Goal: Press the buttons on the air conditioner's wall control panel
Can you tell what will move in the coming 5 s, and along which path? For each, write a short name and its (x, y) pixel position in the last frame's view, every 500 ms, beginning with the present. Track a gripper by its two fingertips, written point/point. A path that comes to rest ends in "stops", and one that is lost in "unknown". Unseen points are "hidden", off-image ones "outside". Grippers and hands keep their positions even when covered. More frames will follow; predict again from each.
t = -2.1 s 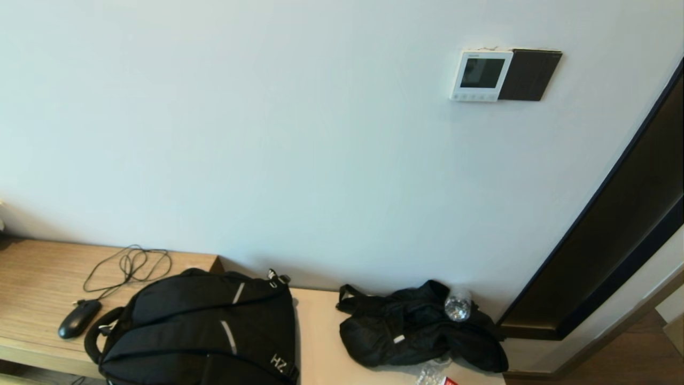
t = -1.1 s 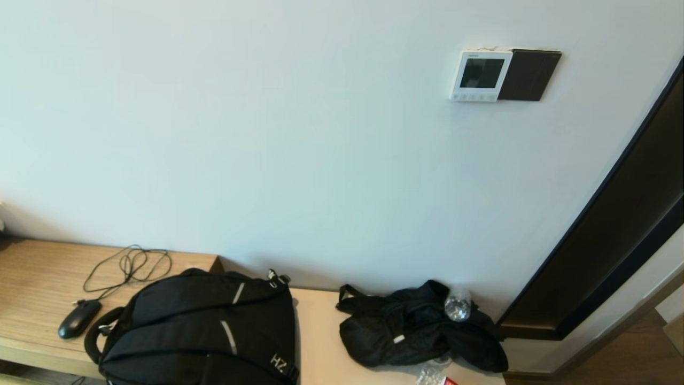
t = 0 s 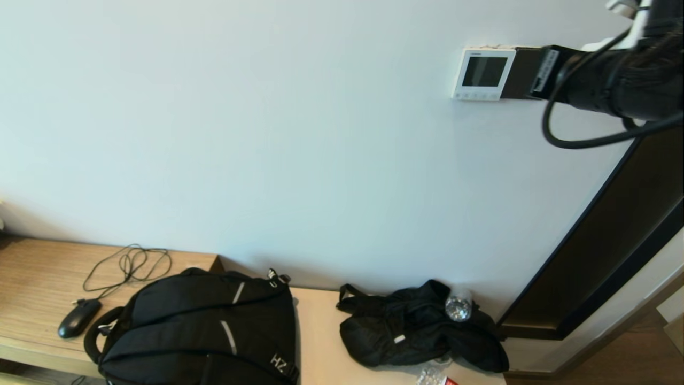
robot's right gripper: (520, 78)/(522, 78) (463, 87)/(465, 87) (480, 84)/(482, 84) (492, 86)/(494, 86) (489, 90)/(491, 91) (489, 94)/(491, 95) (485, 96)/(487, 96) (481, 98)/(483, 98) (471, 96)/(473, 96) (466, 97)/(468, 97) (463, 93)/(464, 93)

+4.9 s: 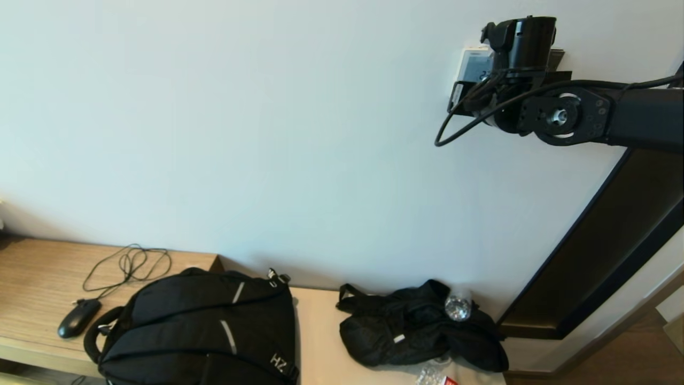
robot's right gripper: (463, 94)/(465, 94) (461, 95)/(463, 96) (466, 93)/(468, 93) (466, 92)/(468, 92) (463, 95)/(465, 95) (466, 94)/(468, 94) (469, 90)/(471, 91) (465, 95)/(466, 95) (465, 95)/(467, 95) (506, 95)/(508, 95) (632, 113)/(635, 113)

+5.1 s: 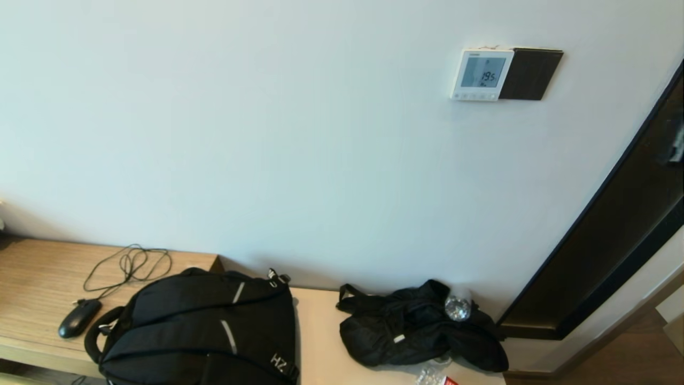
robot's right gripper: (650, 119)/(653, 120) outside outside (664, 381)/(667, 380) outside outside outside stops

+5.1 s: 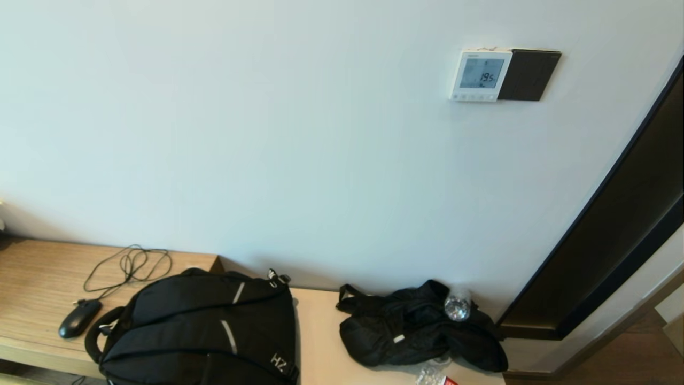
robot's right gripper: outside outside outside (644, 149)/(646, 149) (554, 103)/(556, 103) (515, 105)/(517, 105) (498, 101)/(500, 101) (491, 96)/(492, 96) (487, 96)/(489, 96) (486, 99)/(488, 99) (512, 84)/(514, 84)

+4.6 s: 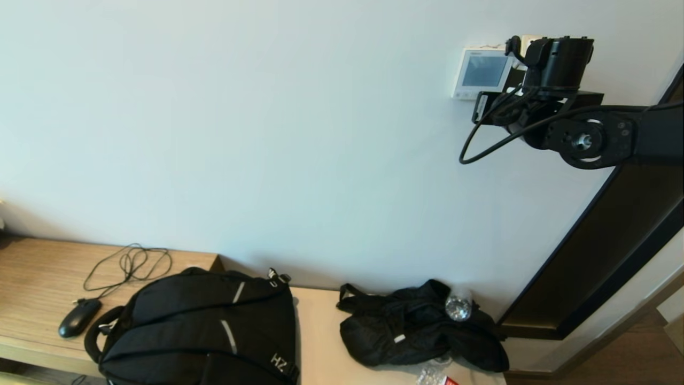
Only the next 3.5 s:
robot's right gripper: (487, 98)/(489, 99) (524, 81)/(526, 82) (616, 109)/(618, 109) (669, 187)/(673, 187) outside (665, 368)/(668, 368) outside outside

